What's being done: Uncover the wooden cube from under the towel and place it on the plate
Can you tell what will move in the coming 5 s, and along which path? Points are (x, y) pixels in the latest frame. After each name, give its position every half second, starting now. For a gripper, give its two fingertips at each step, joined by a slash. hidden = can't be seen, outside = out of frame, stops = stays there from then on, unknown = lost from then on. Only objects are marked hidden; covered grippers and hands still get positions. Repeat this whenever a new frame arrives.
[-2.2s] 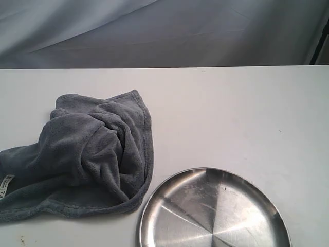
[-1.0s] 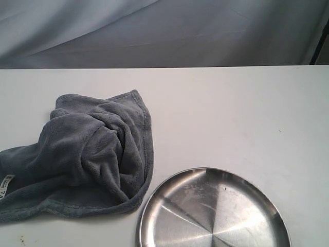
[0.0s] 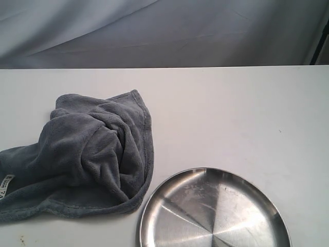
robot's right gripper: outside outside (326, 117)/(326, 117) (251, 96)/(251, 96) (177, 124)/(177, 124) (137, 164)/(137, 164) (81, 148)/(81, 148) (81, 121)/(81, 121) (125, 95)/(125, 95) (139, 102)/(139, 102) (163, 151)/(163, 151)

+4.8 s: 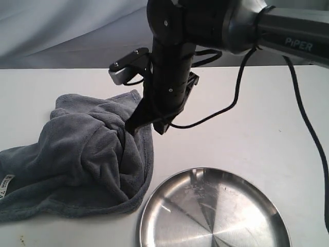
robot's right gripper: (159, 132)/(159, 132) (136, 167)/(136, 167) (98, 147)/(98, 147) (126, 101)/(126, 101) (133, 104)/(154, 97) (126, 117)/(159, 106) (132, 148)/(163, 137) (143, 155)/(160, 148) (150, 153)/(151, 153) (149, 148)/(150, 148) (145, 129)/(146, 129)

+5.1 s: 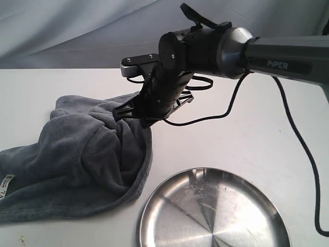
gray towel: (81, 160) (73, 160) (69, 162) (62, 164) (62, 166) (68, 167) (68, 165) (68, 165) (68, 165) (69, 164) (64, 161)
robot's right gripper: (144, 126)/(144, 125) (123, 99)/(123, 99) (69, 103)/(70, 102) (18, 107)/(19, 107) (10, 118)/(23, 111) (4, 109)/(50, 97) (104, 98)/(139, 100) (116, 134)/(146, 138) (120, 133)/(123, 134) (111, 102)/(112, 102) (63, 90)/(64, 90)

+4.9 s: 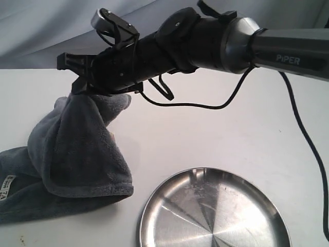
gray towel: (66, 160) (57, 166) (53, 174) (57, 171) (57, 171) (57, 171) (57, 171) (55, 177) (54, 183) (51, 185) (49, 188)
wooden cube: (93, 146) (93, 146) (81, 149) (81, 149) (81, 149) (81, 149) (81, 149) (81, 149) (77, 150) hidden (75, 152)
robot's right gripper: (73, 90)/(74, 90) (37, 100)/(38, 100) (9, 135)/(10, 134) outside/(35, 154) outside/(41, 121) (57, 84)/(103, 77) (66, 116)/(104, 118) (55, 128)/(58, 127) (8, 146)/(11, 145) outside/(1, 194) (23, 241)/(25, 239)

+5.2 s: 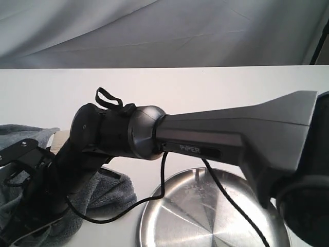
robot's right gripper: (15, 242)/(26, 231) outside/(19, 187) (14, 130)/(59, 125) (9, 185)/(20, 181) (19, 219)/(25, 216) outside/(9, 170) (23, 148)/(65, 121) (83, 134)/(128, 115) (69, 174)/(90, 125) (60, 179)/(78, 131) (71, 169)/(78, 125)

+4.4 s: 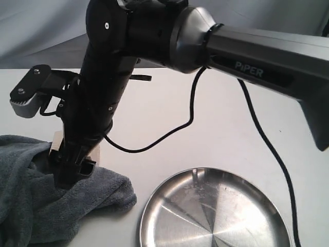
wooden cube: (75, 152) (75, 152) (75, 152) (75, 152) (73, 151) (73, 151) (82, 136) (94, 117) (105, 100) (121, 94) (142, 103)
robot's right gripper: (61, 188)/(80, 138) (64, 169)/(74, 124) (75, 168)/(80, 124) (81, 178)/(86, 136) (66, 174)/(75, 132) (63, 175)/(73, 133) (61, 166)/(73, 133) (70, 134)/(85, 101) (95, 115)/(112, 87) (97, 91)/(121, 65) (125, 114)/(148, 85)

